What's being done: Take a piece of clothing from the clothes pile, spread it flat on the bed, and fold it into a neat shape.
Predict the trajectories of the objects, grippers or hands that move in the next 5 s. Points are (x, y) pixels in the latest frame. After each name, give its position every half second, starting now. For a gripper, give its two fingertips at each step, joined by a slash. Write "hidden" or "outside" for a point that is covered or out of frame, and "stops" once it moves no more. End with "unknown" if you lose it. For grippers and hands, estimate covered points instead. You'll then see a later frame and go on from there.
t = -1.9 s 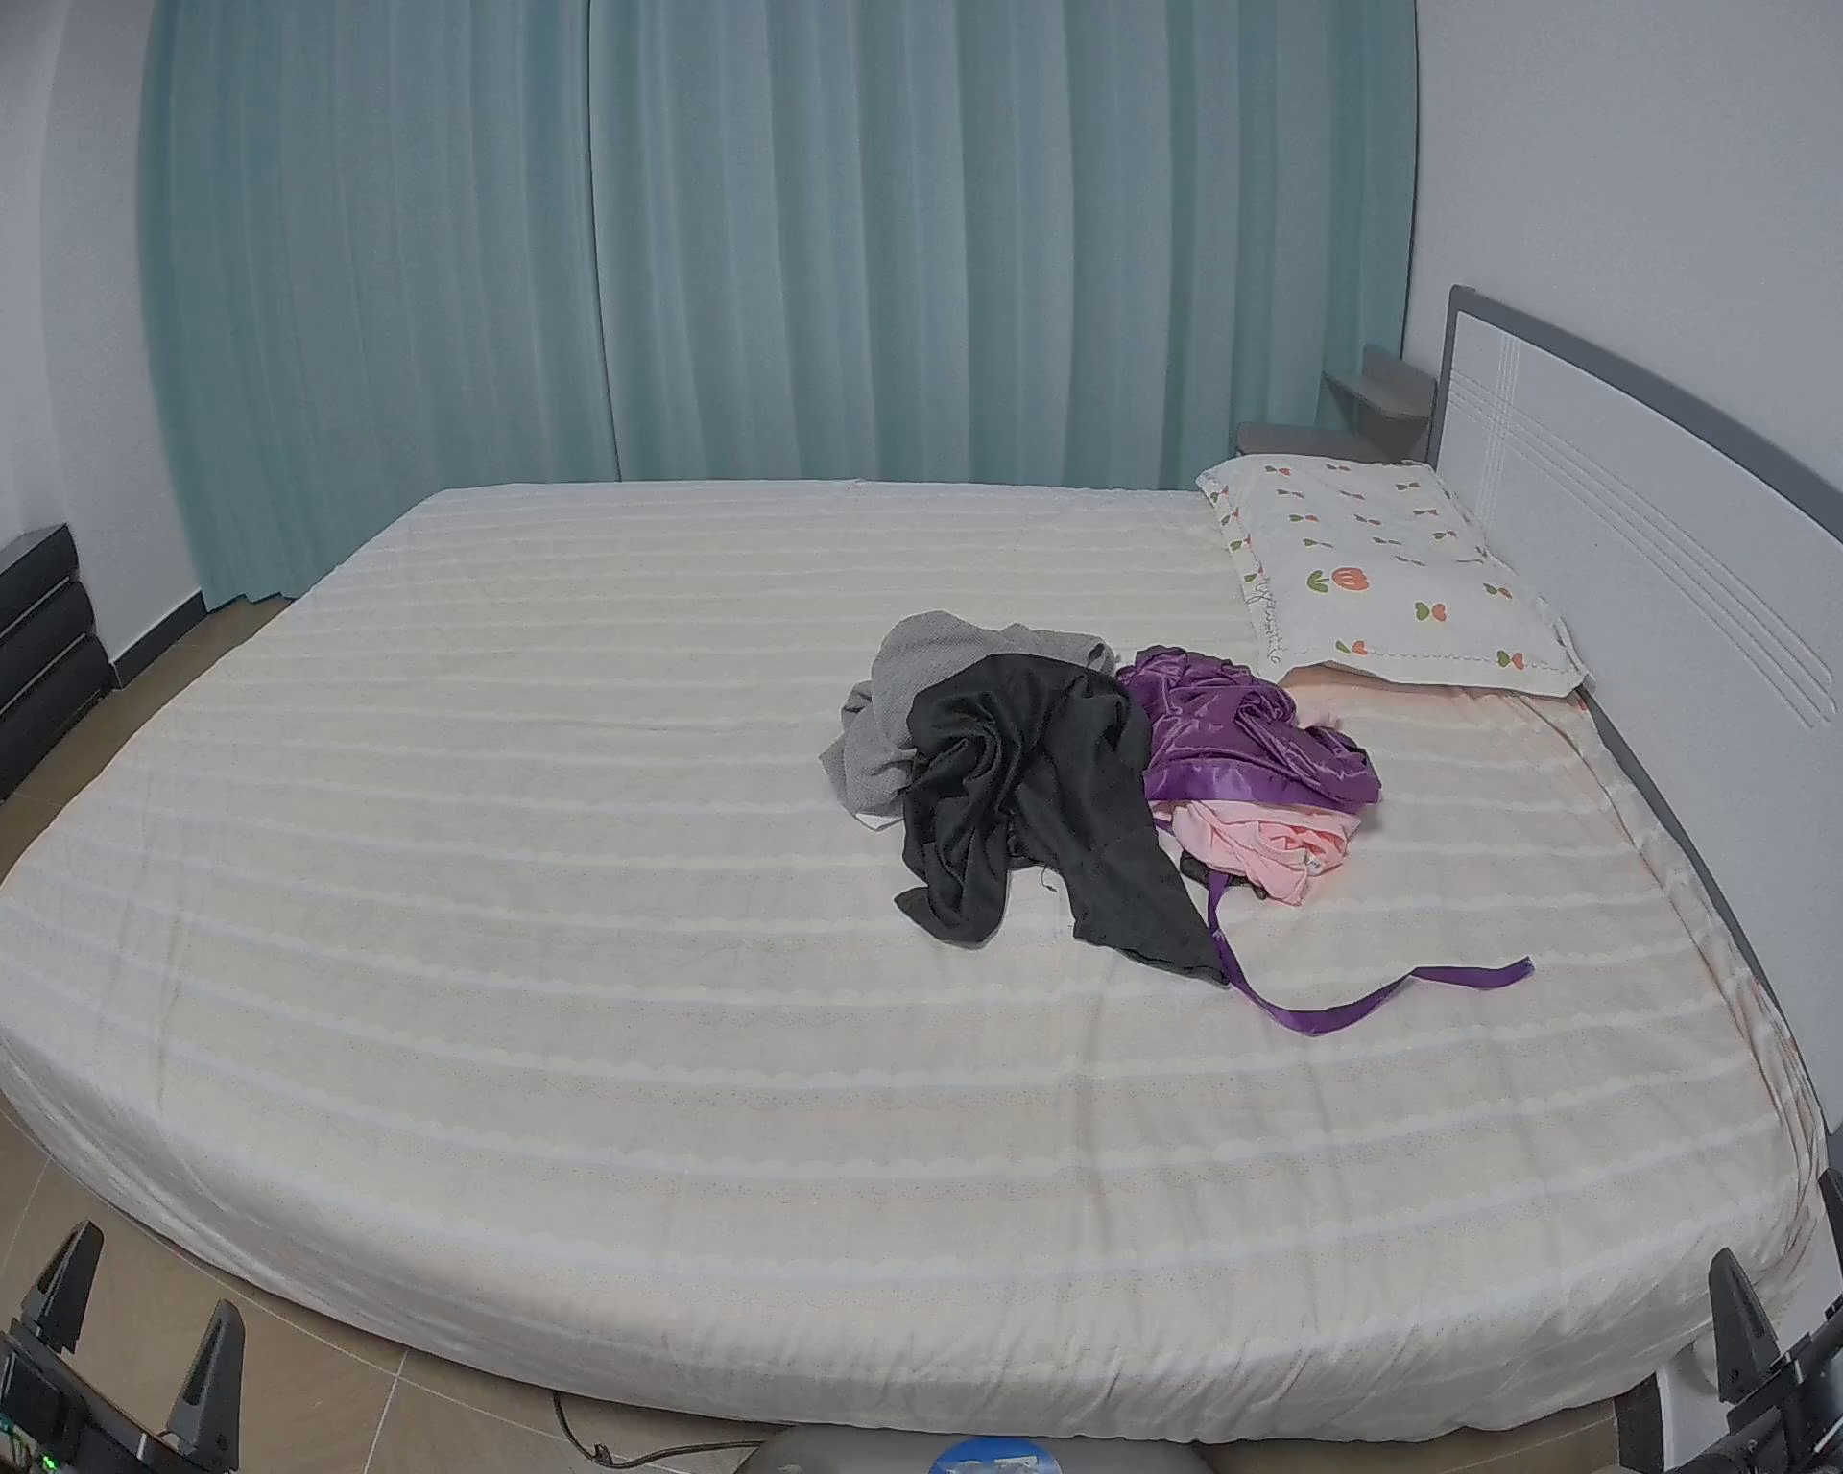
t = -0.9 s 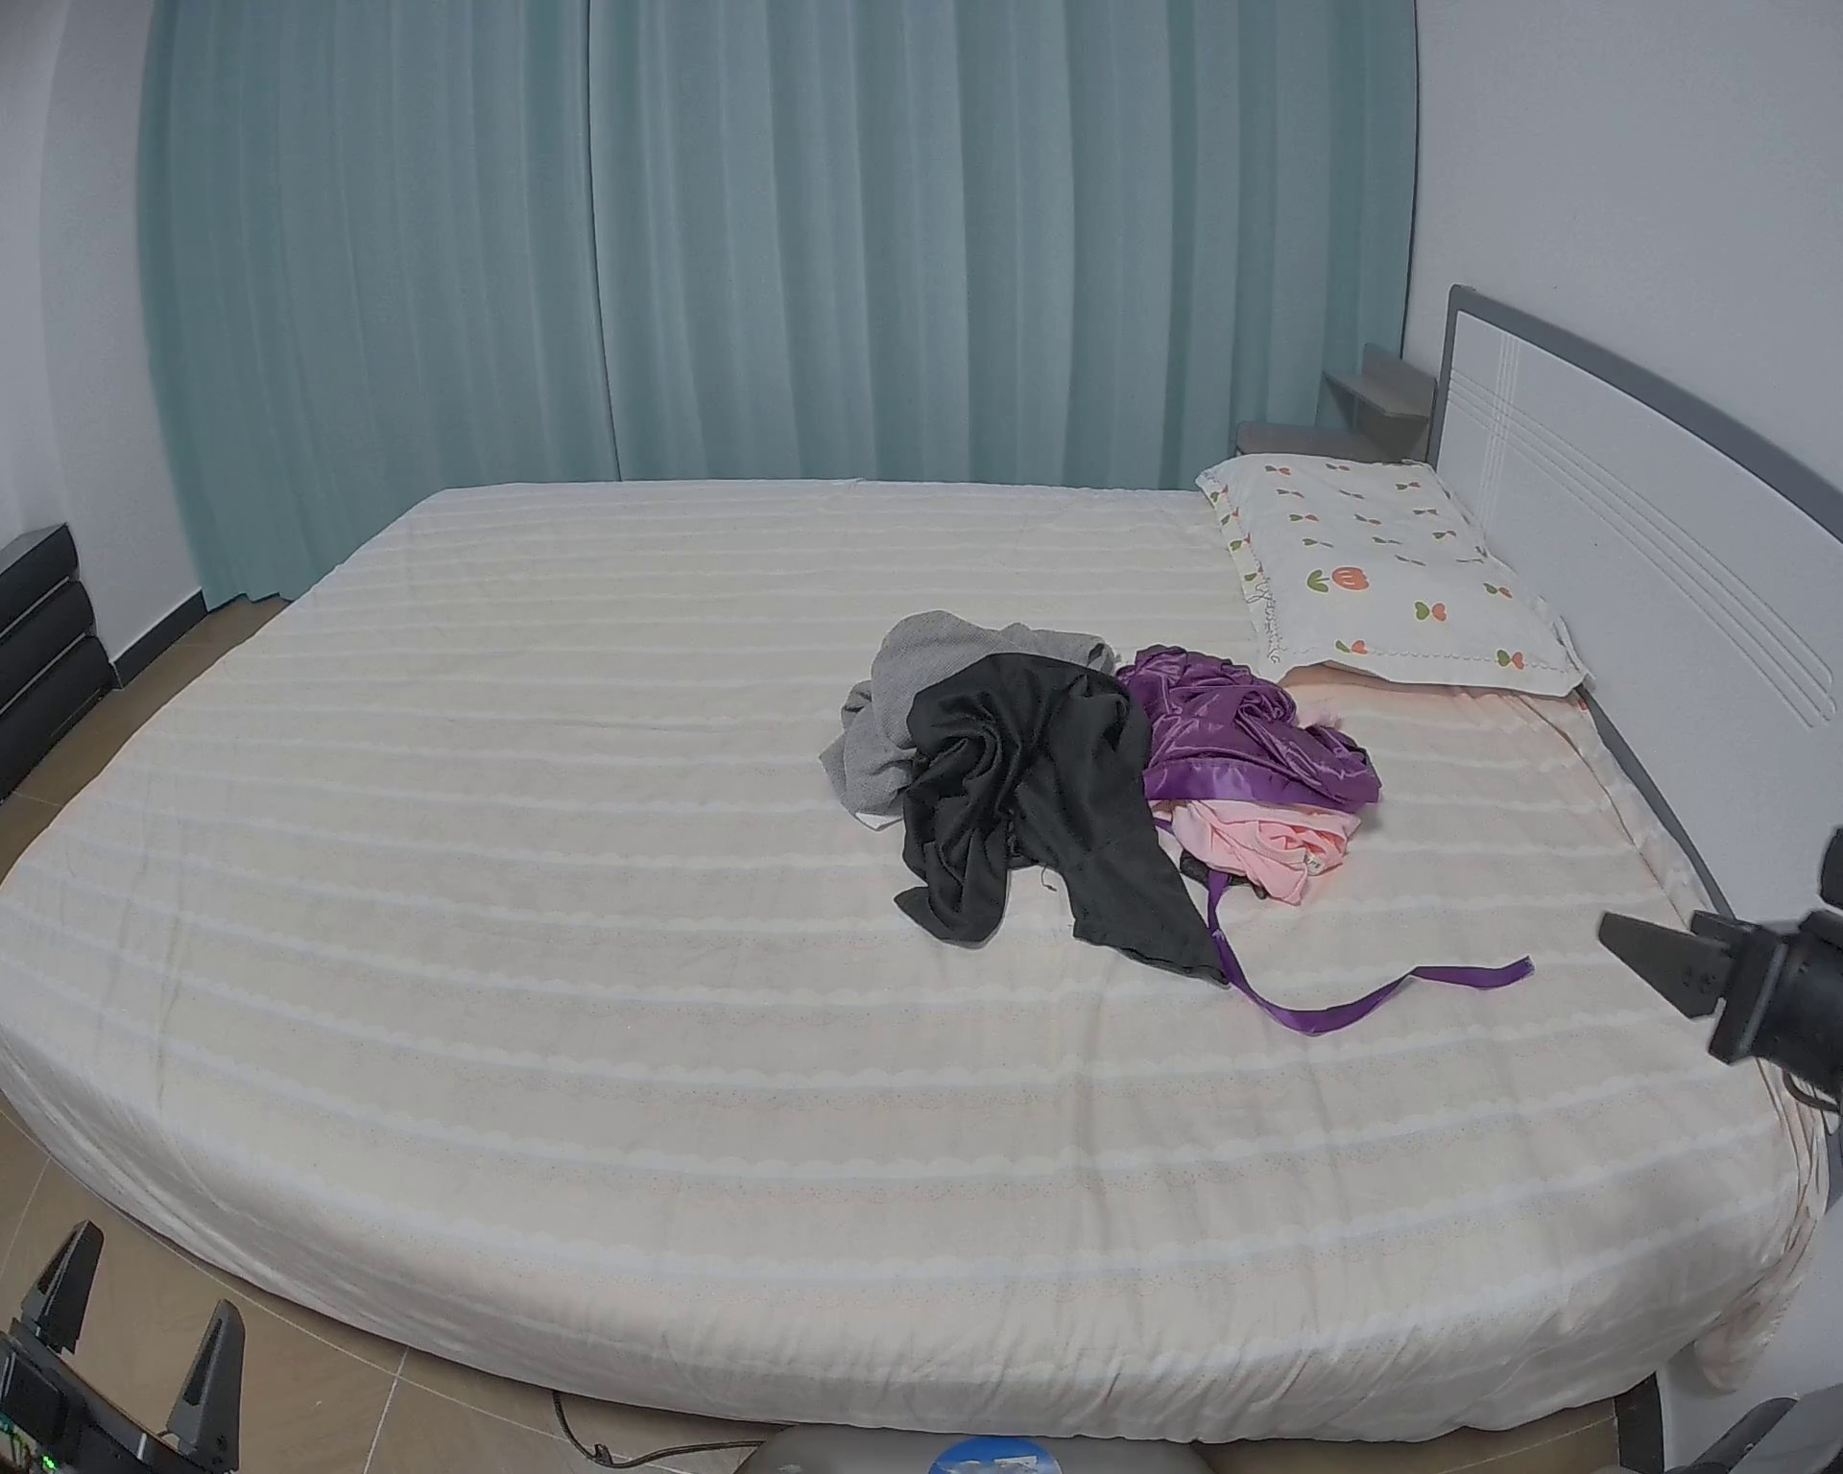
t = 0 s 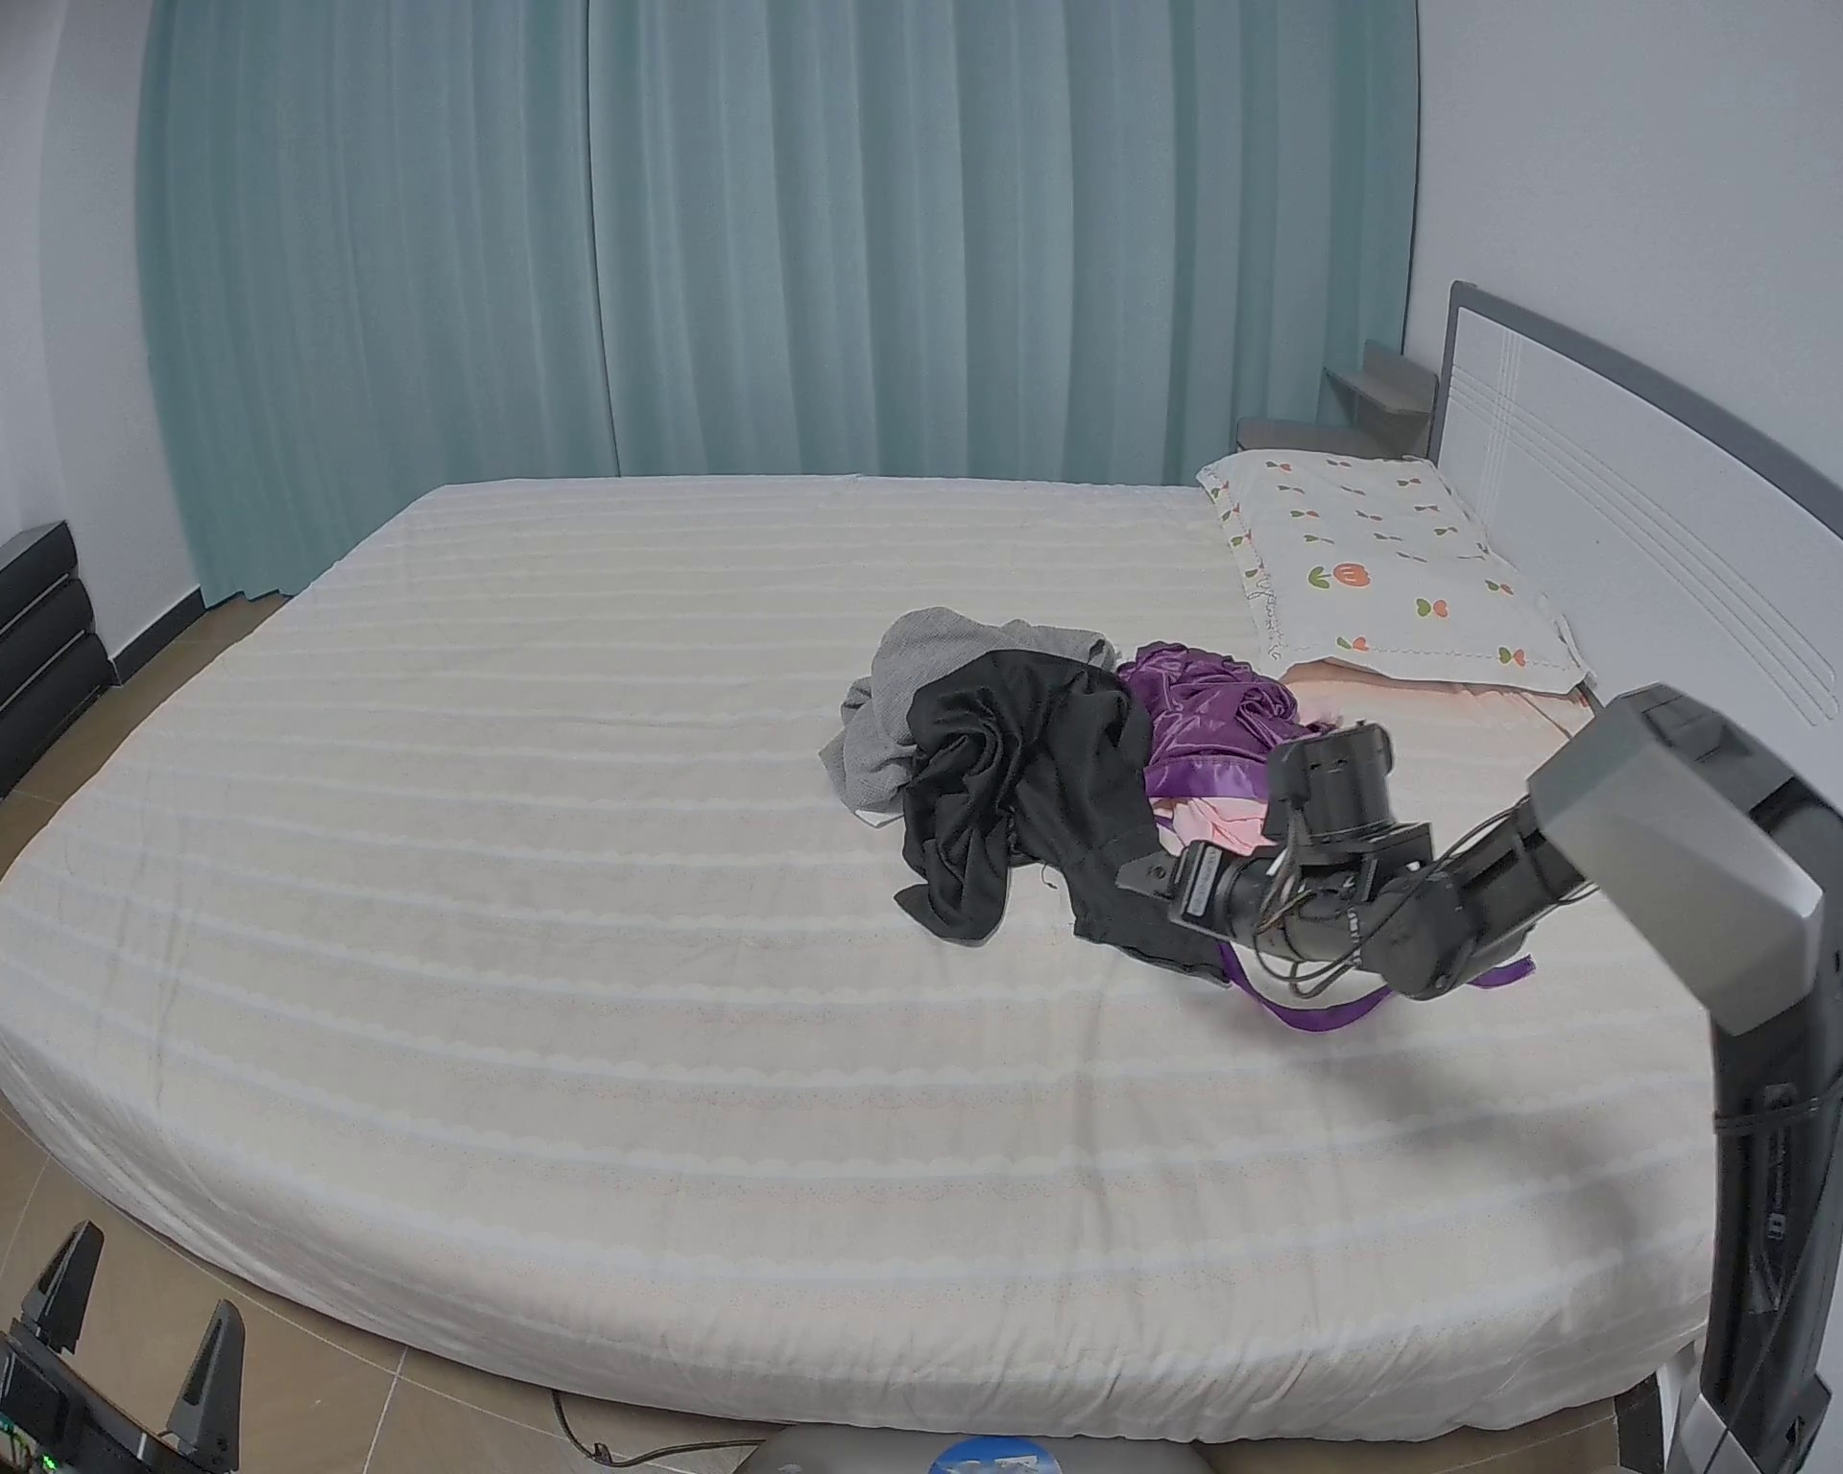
black T-shirt: (1040, 800) (1040, 800) (1040, 800) (1038, 797) (1032, 797) (1036, 818) (1076, 840) (1088, 839) (1091, 834) stops
robot's left gripper: (100, 1230)/(231, 1307) (100, 1230)/(230, 1307) (100, 1230)/(230, 1307) (99, 1230)/(230, 1307) (100, 1230)/(231, 1307) (100, 1230)/(231, 1307) (36, 1160)/(151, 1250) (149, 1006)/(264, 1078) (452, 979)/(592, 1021) (755, 1036)/(894, 1066) (884, 1022)/(1011, 1042)
robot's right gripper: (1128, 880)/(1232, 919) (1097, 938)/(1200, 973) (1111, 908)/(1213, 945) (1153, 913)/(1158, 916) (1147, 940)/(1152, 944) (1164, 889)/(1169, 893) (1219, 642)/(1223, 648) (1194, 531)/(1197, 537) (1189, 504)/(1193, 510) (1185, 500)/(1189, 506) (1164, 507)/(1168, 514)

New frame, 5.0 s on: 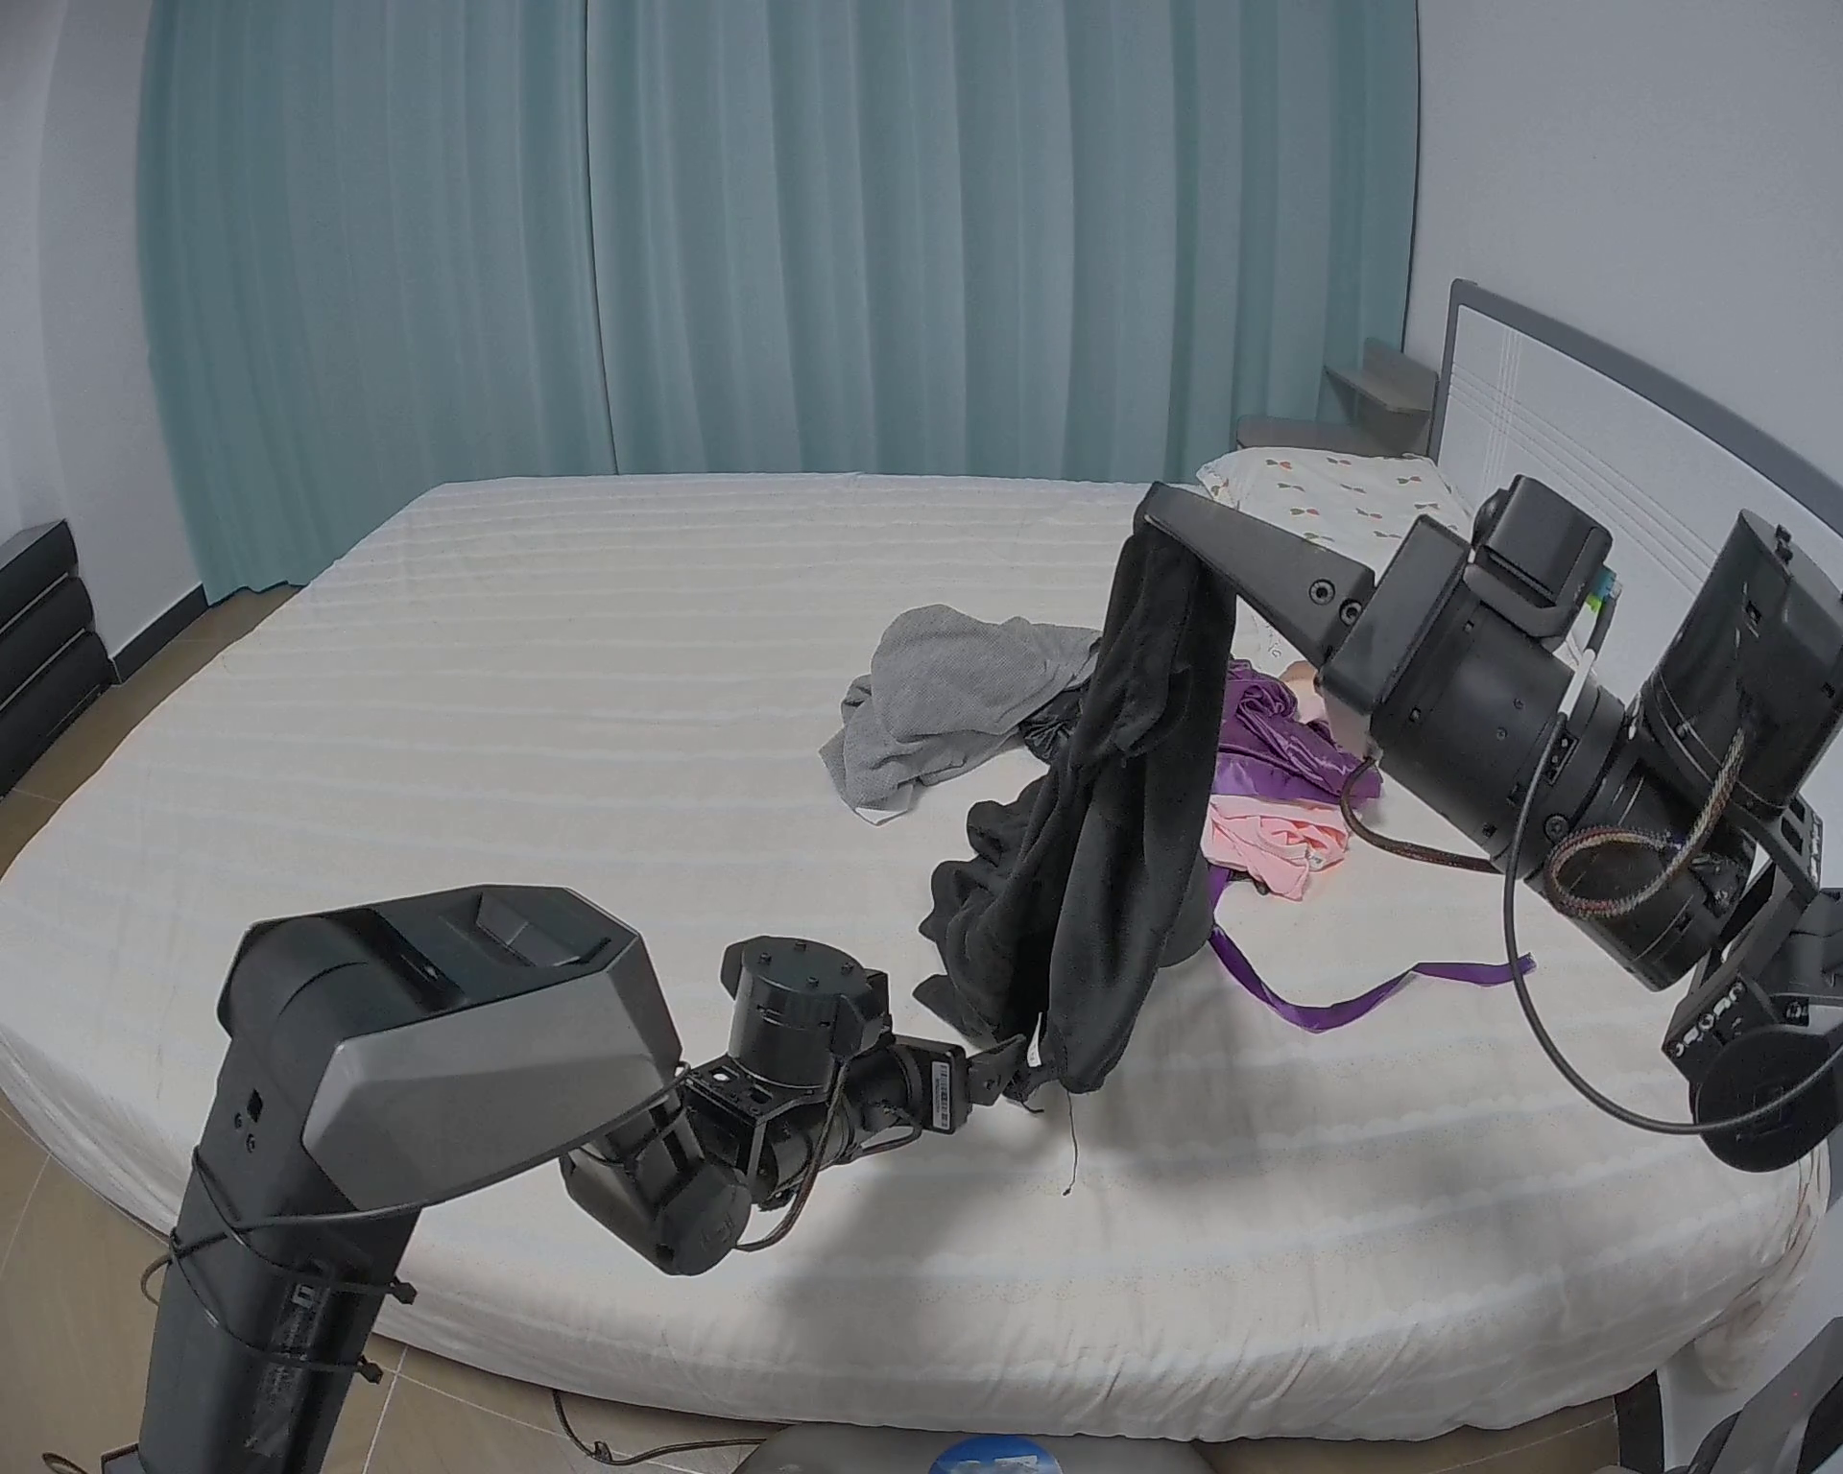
black T-shirt: (1086, 823) (1103, 812) (1132, 820) (1121, 858) (1091, 902) (1067, 937) (1046, 961) (1034, 941) (1022, 921) (1016, 915) (1003, 911)
robot's left gripper: (884, 1022)/(1011, 1042) (891, 992)/(1013, 1001) (885, 960)/(894, 959) (777, 878)/(785, 876) (656, 652)/(665, 647) (643, 816)/(652, 811) (673, 929)/(681, 923) (673, 942)/(680, 936) (626, 896)/(633, 890) (606, 853)/(613, 847) (589, 834)/(596, 827)
robot's right gripper: (1164, 507)/(1168, 514) (1192, 476)/(1195, 482) (1273, 453)/(1276, 460) (1294, 534)/(1297, 540) (1353, 419)/(1356, 424) (1278, 684)/(1283, 688) (1268, 765)/(1273, 769) (1257, 780)/(1262, 784) (1253, 763)/(1258, 767) (1267, 728)/(1273, 732) (1271, 712)/(1276, 717)

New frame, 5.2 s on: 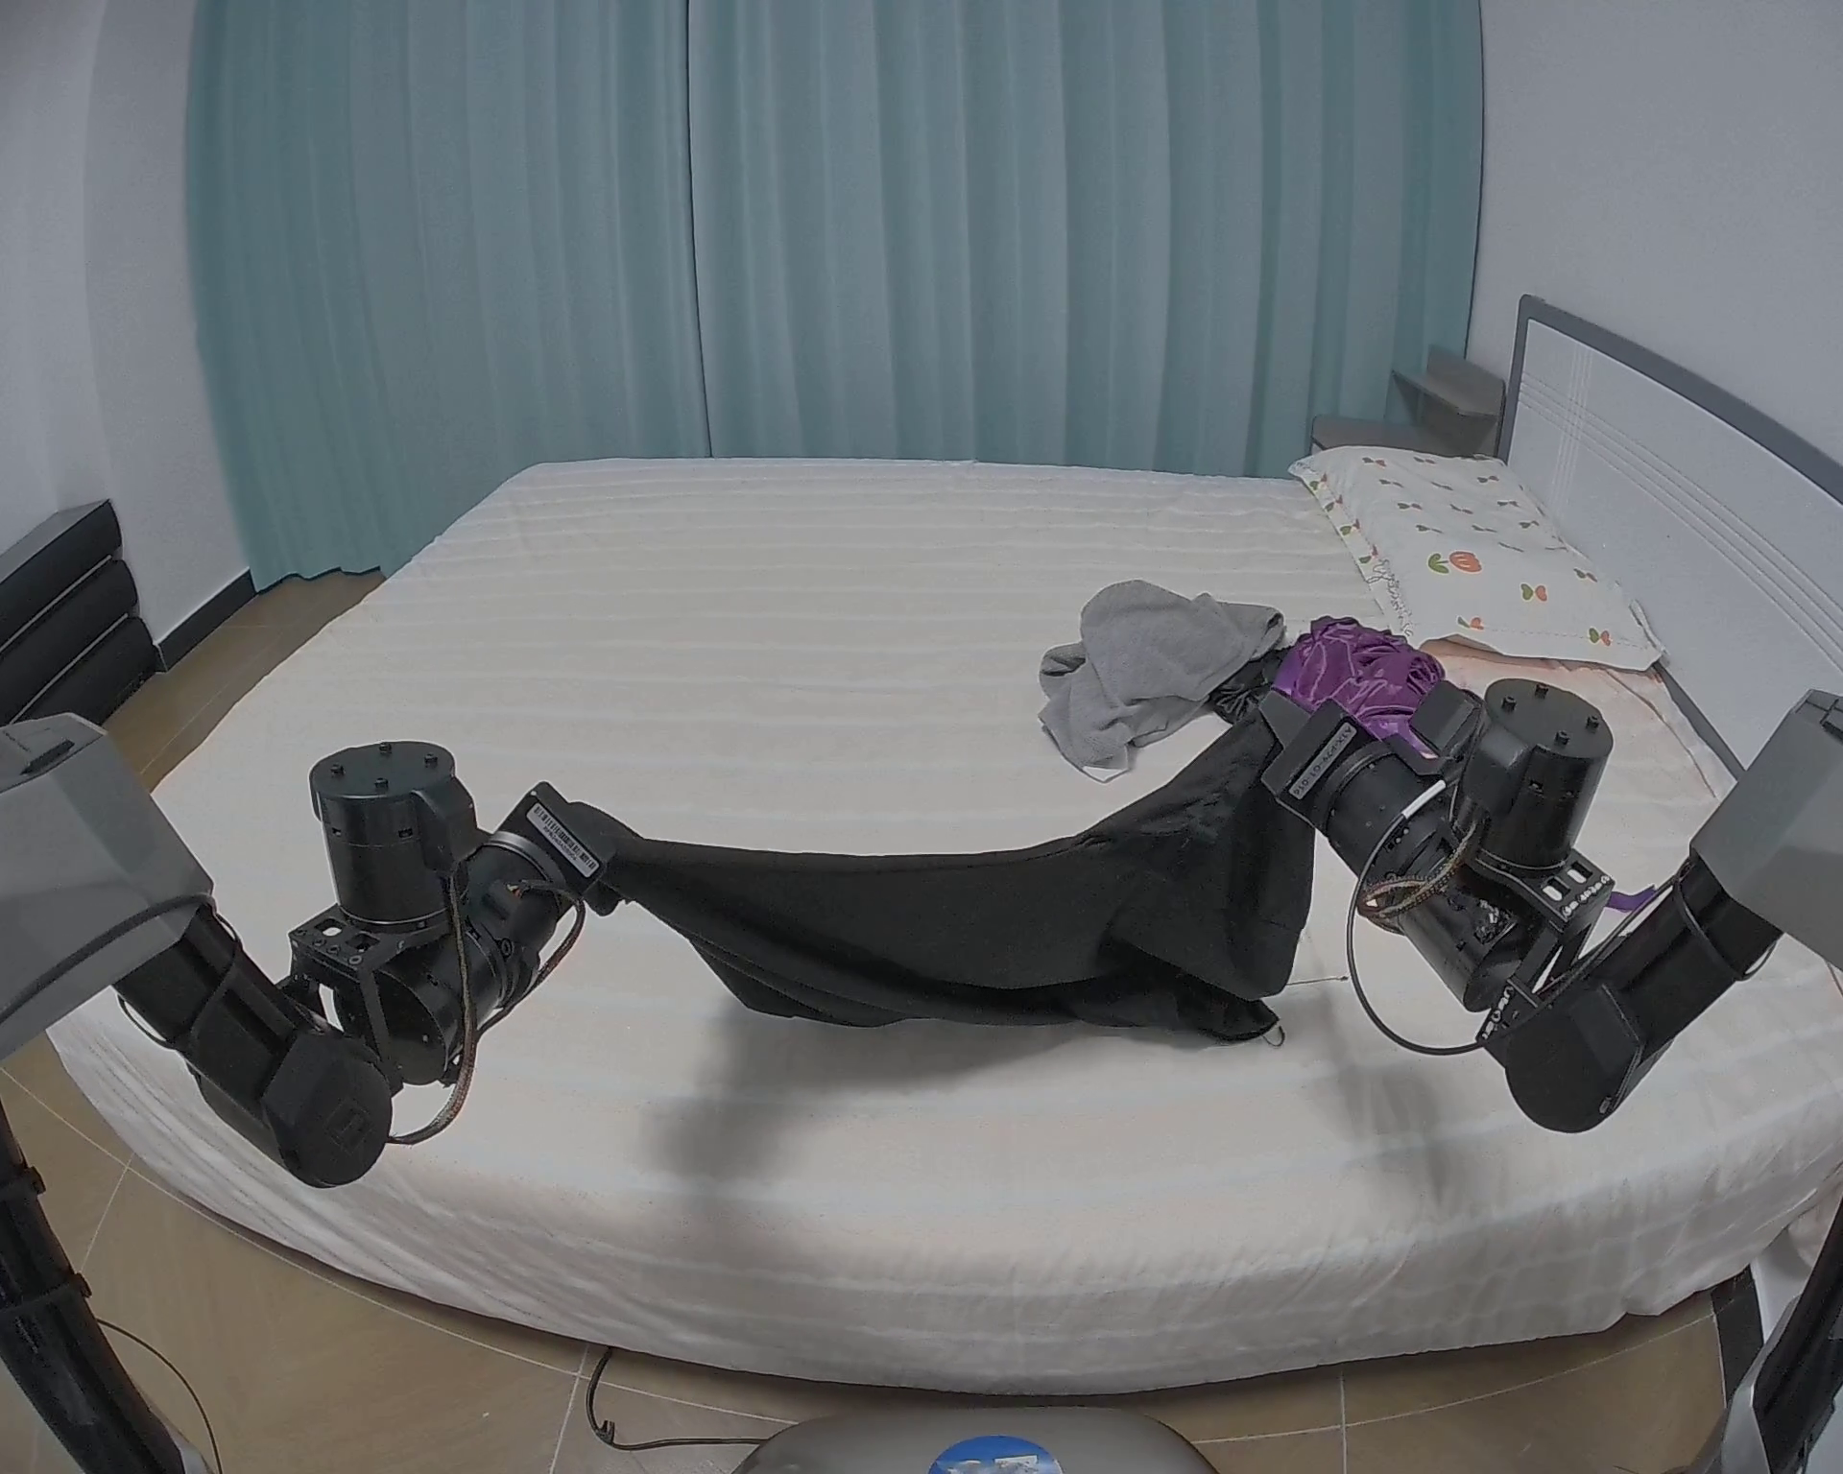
black T-shirt: (996, 910) (1004, 914) (1017, 924) (1031, 923) (1044, 876) (1028, 751) (987, 826) (947, 944) (931, 1015) (921, 1071) (913, 1057)
robot's left gripper: (576, 828)/(582, 821) (560, 809)/(566, 802) (556, 811)/(562, 804) (560, 856)/(567, 849) (539, 833)/(546, 826) (510, 673)/(517, 665) (570, 592)/(577, 585) (618, 686)/(625, 680) (672, 786)/(678, 781) (644, 844)/(728, 773) (578, 834)/(654, 759)
robot's right gripper: (1273, 709)/(1278, 713) (1281, 691)/(1286, 696) (1284, 688)/(1289, 692) (1327, 720)/(1331, 724) (1439, 638)/(1443, 644) (1575, 369)/(1578, 377) (1433, 378)/(1438, 385) (1321, 529)/(1326, 533) (1264, 684)/(1269, 688) (1179, 764)/(1267, 815) (1214, 794)/(1298, 850)

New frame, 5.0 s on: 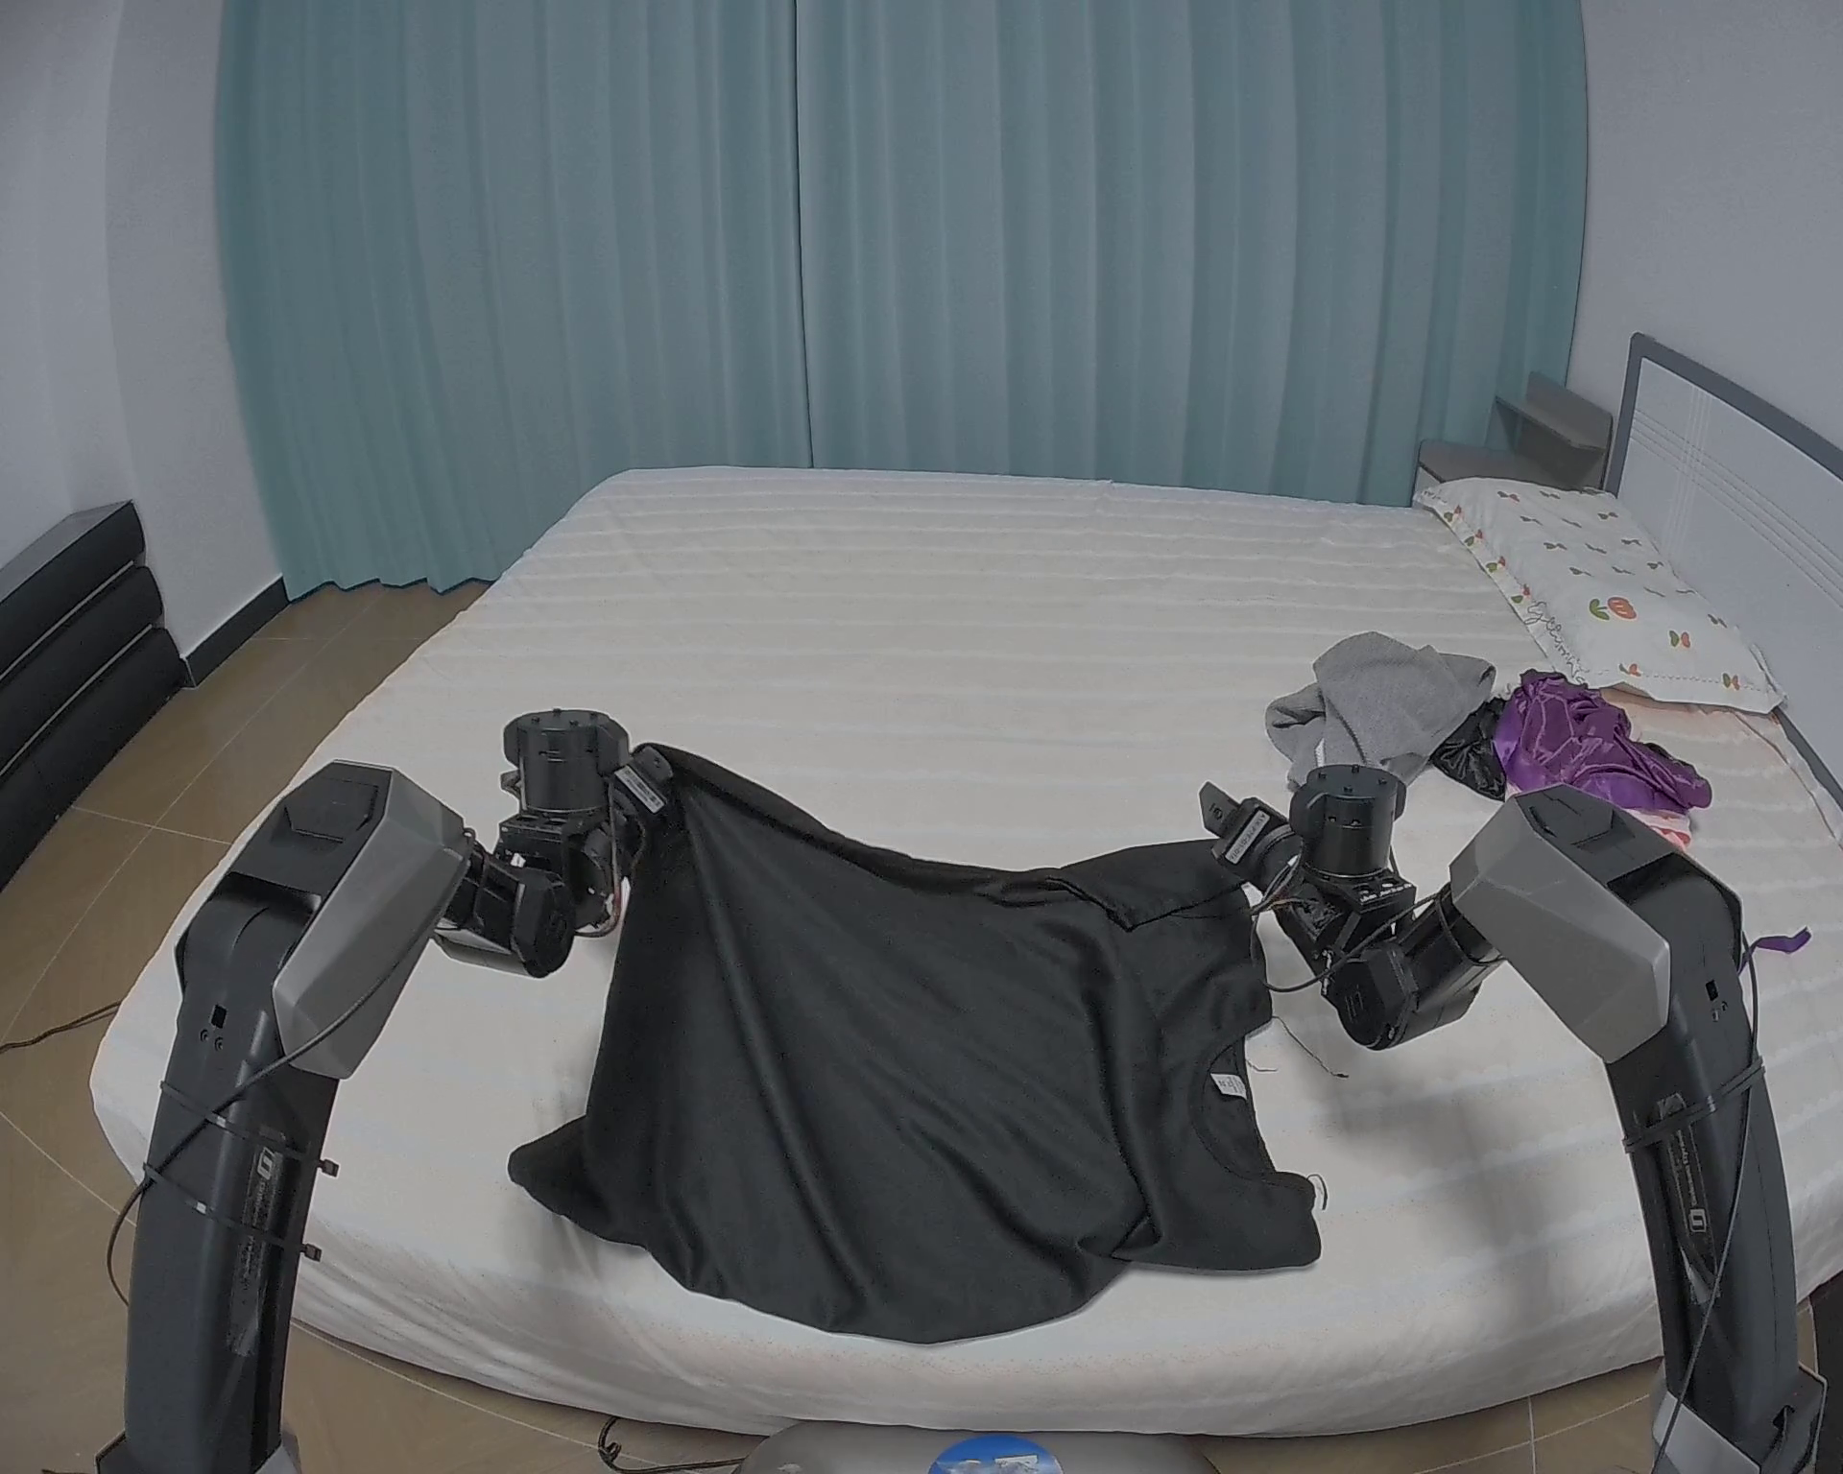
black T-shirt: (913, 1057) (919, 1074) (919, 1074) (919, 1074) (919, 1074) (921, 1072) (929, 1065) (933, 1065) (933, 1065) (935, 1055) (942, 1031)
robot's left gripper: (578, 834)/(654, 759) (588, 960)/(674, 897) (549, 950)/(625, 867) (534, 971)/(590, 872) (529, 993)/(578, 889) (527, 997)/(577, 893) stops
robot's right gripper: (1214, 794)/(1298, 850) (1204, 849)/(1290, 900) (1200, 871)/(1286, 920) (1191, 864)/(1277, 912) (1170, 835)/(1253, 887) (1206, 857)/(1223, 869) (1243, 789)/(1248, 792) (1226, 782)/(1302, 834) (1214, 908)/(1291, 958) (1251, 897)/(1255, 900) (1285, 777)/(1289, 780)

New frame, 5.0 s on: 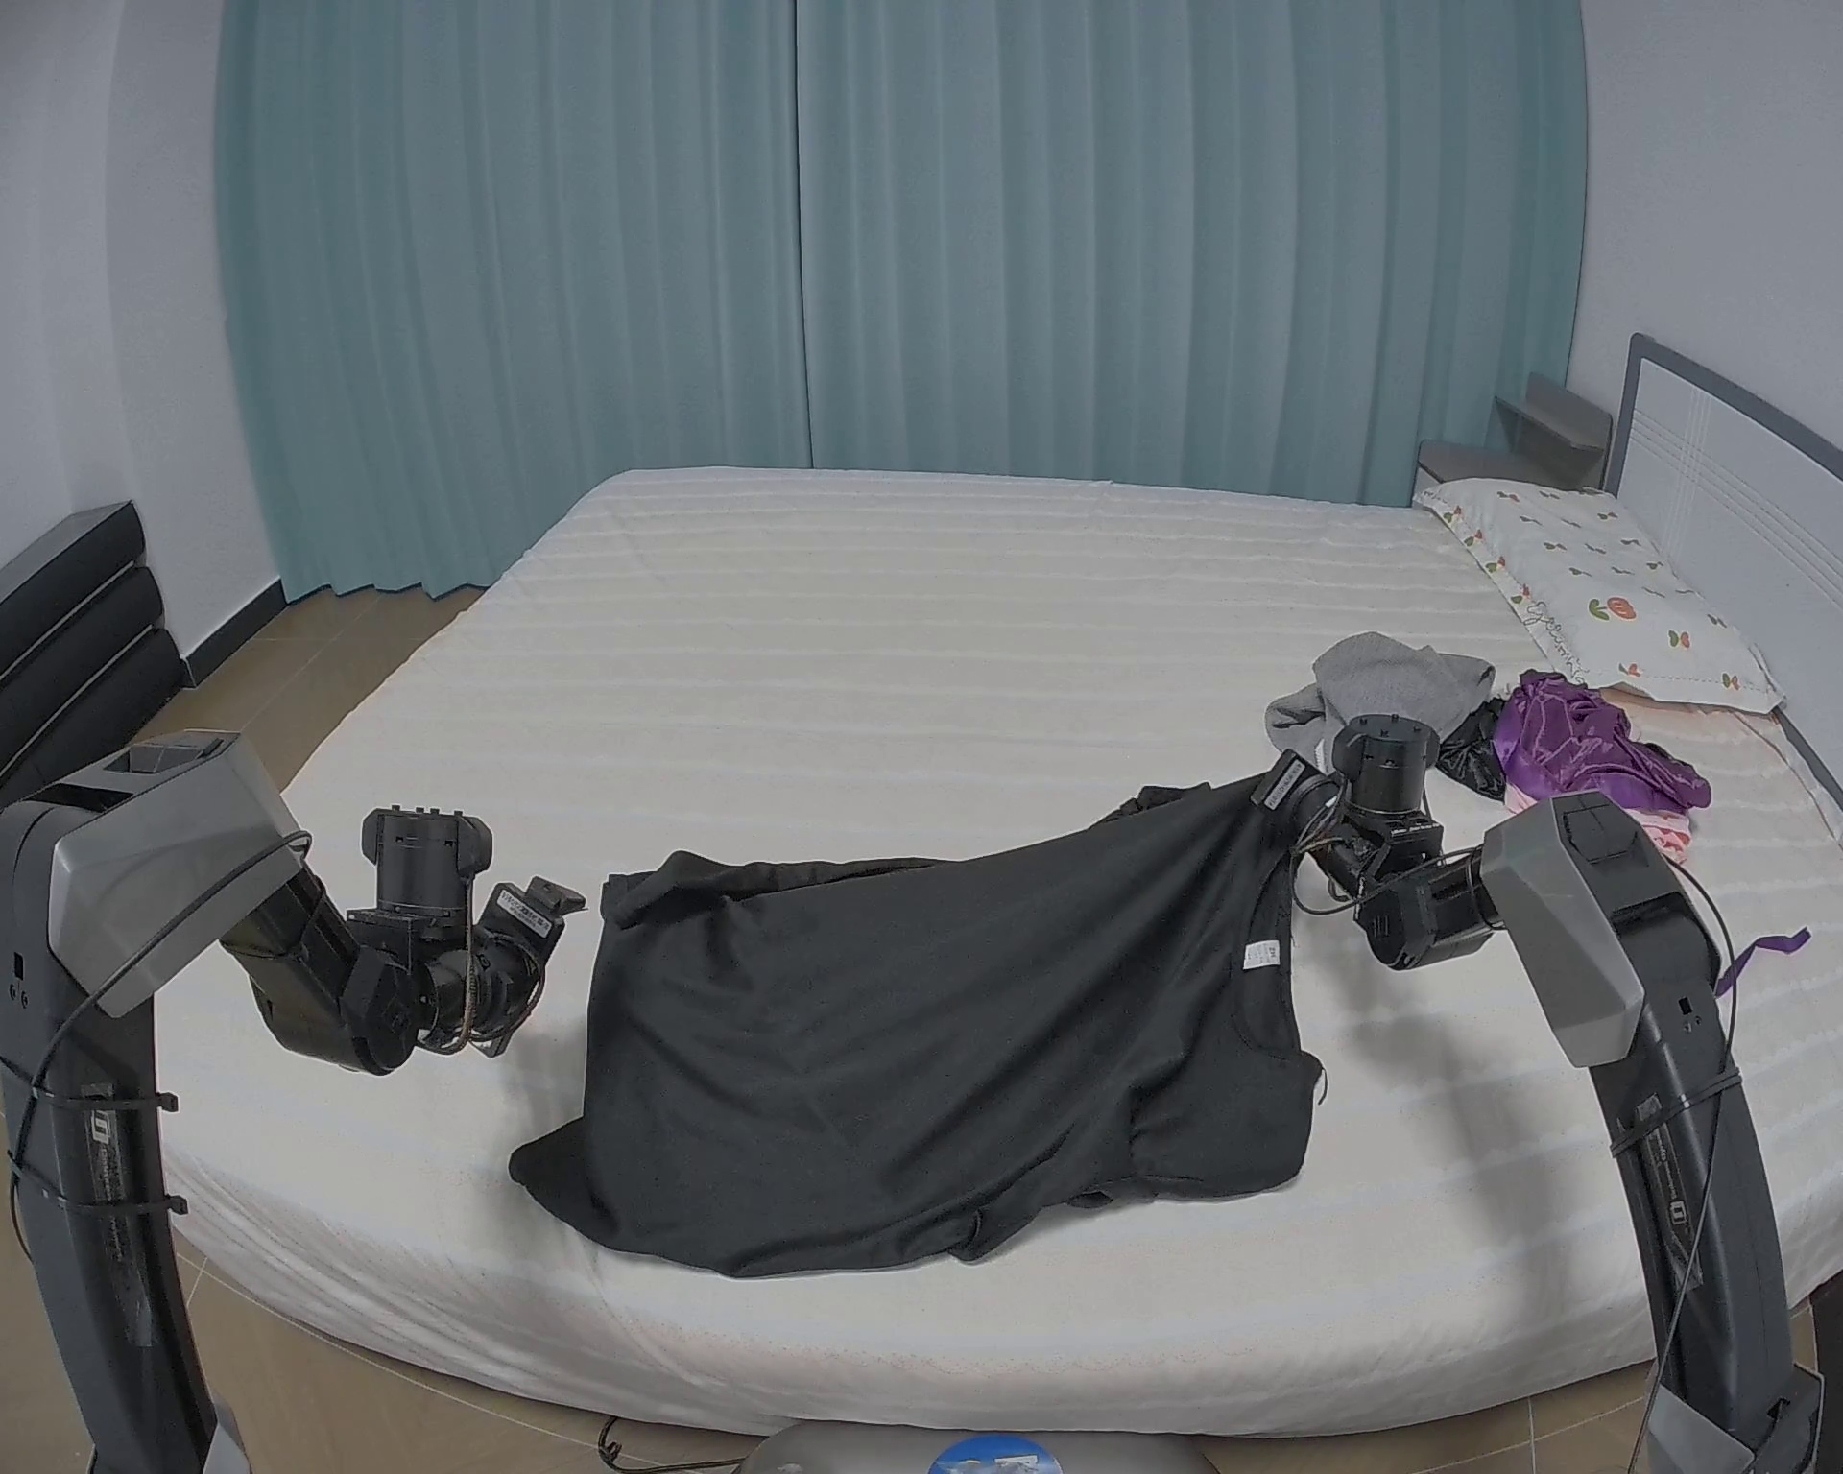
robot's left gripper: (526, 1010)/(579, 907) (516, 1027)/(578, 929) (516, 1100)/(594, 1008) (504, 1197)/(593, 1116) (526, 1177)/(544, 1161) (514, 1132)/(519, 1128) (500, 1105)/(505, 1100) (490, 1073)/(494, 1068) stops
robot's right gripper: (1285, 777)/(1289, 780) (1258, 824)/(1331, 880) (1295, 933)/(1368, 1000) (1317, 1007)/(1389, 1077) (1308, 1042)/(1384, 1108) (1258, 1090)/(1348, 1134) (1276, 1055)/(1281, 1057) (1265, 932)/(1270, 935) (1220, 869)/(1257, 894) (1196, 919)/(1278, 973) (1166, 1039)/(1257, 1075)

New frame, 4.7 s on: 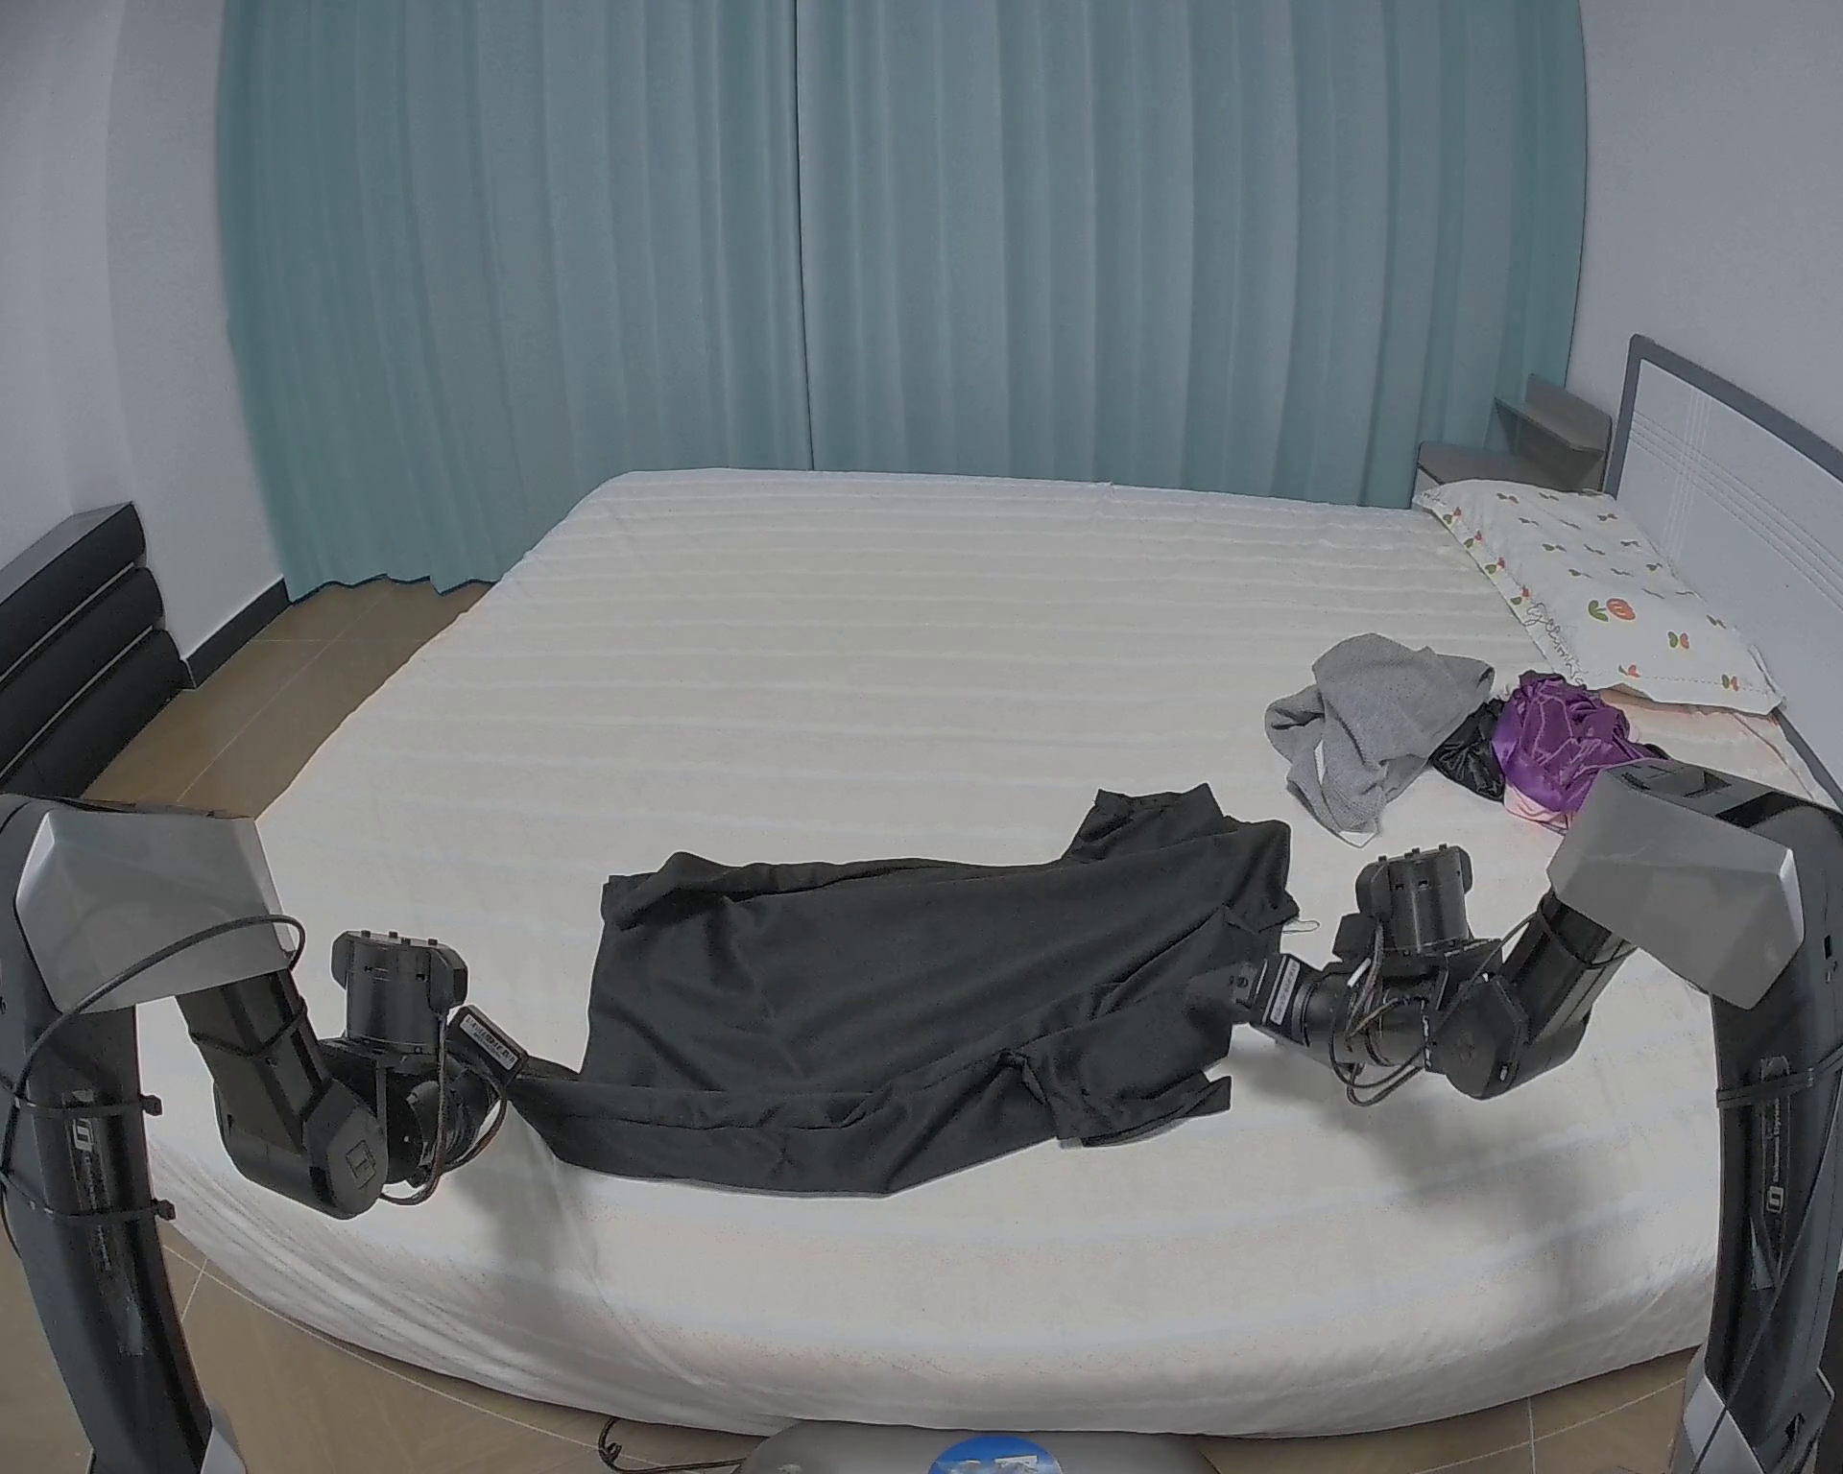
black T-shirt: (919, 1002) (919, 1002) (920, 1002) (925, 1007) (943, 1030) (960, 1054) (973, 1070) (980, 1073) (987, 1077) stops
robot's left gripper: (487, 1075)/(491, 1070) (487, 1076)/(491, 1071) (485, 1071)/(489, 1066) (478, 1069)/(482, 1064) (478, 1126)/(483, 1123) (491, 1178)/(497, 1175) (493, 1180)/(499, 1178) (491, 1183)/(498, 1181) (491, 1217)/(498, 1215) (475, 1232)/(530, 1220) (461, 1195)/(575, 1146)
robot's right gripper: (1194, 992)/(1279, 1037) (1158, 1055)/(1251, 1090) (1200, 1087)/(1205, 1089) (1271, 1117)/(1276, 1119) (1390, 1244)/(1395, 1244) (1352, 1284)/(1432, 1277) (1284, 1169)/(1379, 1180) (1320, 1190)/(1326, 1190) (1397, 1246)/(1403, 1246) (1374, 1240)/(1417, 1242) (1340, 1126)/(1419, 1176)

